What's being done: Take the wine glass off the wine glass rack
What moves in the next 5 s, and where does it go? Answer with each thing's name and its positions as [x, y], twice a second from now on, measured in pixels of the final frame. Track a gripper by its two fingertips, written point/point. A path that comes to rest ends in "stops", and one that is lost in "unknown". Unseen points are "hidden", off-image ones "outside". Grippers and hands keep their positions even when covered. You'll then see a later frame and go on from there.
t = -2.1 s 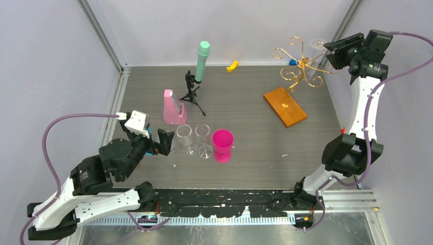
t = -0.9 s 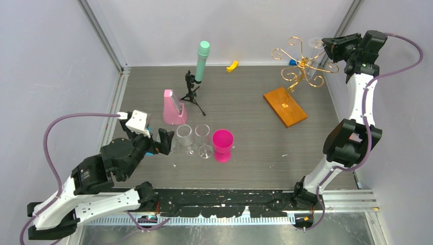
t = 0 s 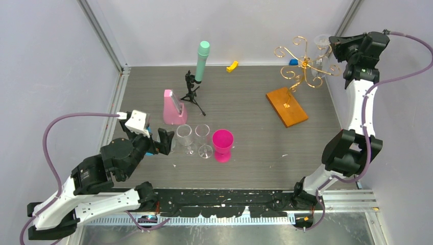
clear wine glass: [320, 55] [325, 57] [329, 61] [333, 65] [324, 64] [321, 55] [323, 31] [326, 17] [315, 33] [296, 66] [278, 91]
robot's left gripper: [150, 124]/[174, 131] [149, 124]/[173, 132] [148, 124]/[172, 132] [148, 124]/[172, 132] [148, 124]/[172, 132] [148, 124]/[172, 132] [151, 124]/[175, 132] [165, 124]/[188, 133] [198, 126]/[216, 138] [232, 101]/[241, 99] [235, 89]/[240, 96]
robot's right gripper: [332, 39]/[332, 39] [337, 41]/[337, 41] [339, 44]/[339, 44] [344, 49]/[344, 49] [335, 49]/[335, 49] [332, 41]/[332, 41] [335, 22]/[335, 22] outside [341, 17]/[341, 17] [325, 57]/[325, 57] [305, 77]/[305, 77]

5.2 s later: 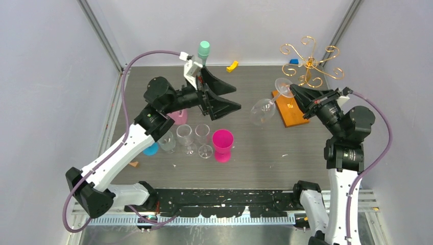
clear wine glass: [270, 103] [266, 107] [262, 111] [257, 108] [246, 97] [225, 88] [224, 84] [223, 82] [225, 79] [230, 77] [251, 106]
robot's left gripper: [236, 89]/[240, 105] [263, 104]/[266, 122] [271, 106]/[273, 113] [272, 108]/[272, 109] [255, 86]/[256, 87] [223, 71]/[224, 71] [218, 67]/[219, 66] [218, 66]/[219, 65] [214, 71]/[217, 67] [203, 79]/[213, 70] [180, 100]/[201, 101]
robot's right gripper: [292, 86]/[292, 86] [280, 93]/[280, 93] [279, 93]/[279, 93] [280, 90]/[276, 97] [282, 89]/[277, 102] [281, 93]/[276, 103] [249, 98]/[249, 104] [238, 95]/[238, 96] [240, 90]/[239, 90] [243, 83]/[243, 83] [256, 108]/[257, 108]

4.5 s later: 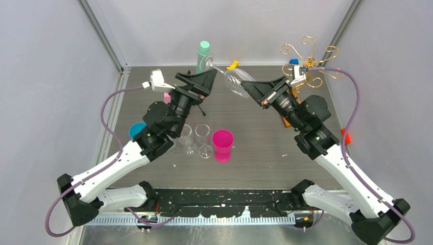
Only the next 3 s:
clear wine glass: [229, 76] [251, 106] [258, 134] [253, 138] [248, 141] [245, 143] [245, 143]
robot's left gripper: [203, 78]/[213, 69] [180, 100]/[201, 100] [150, 122]/[173, 125] [140, 128]/[164, 130] [138, 130]/[162, 132] [127, 132]/[152, 132] [111, 137]/[137, 136]
robot's right gripper: [243, 83]/[243, 83] [256, 107]/[256, 107] [258, 135]/[259, 135] [248, 140]/[248, 140] [245, 144]/[246, 143] [238, 136]/[249, 134] [257, 117]/[274, 115]

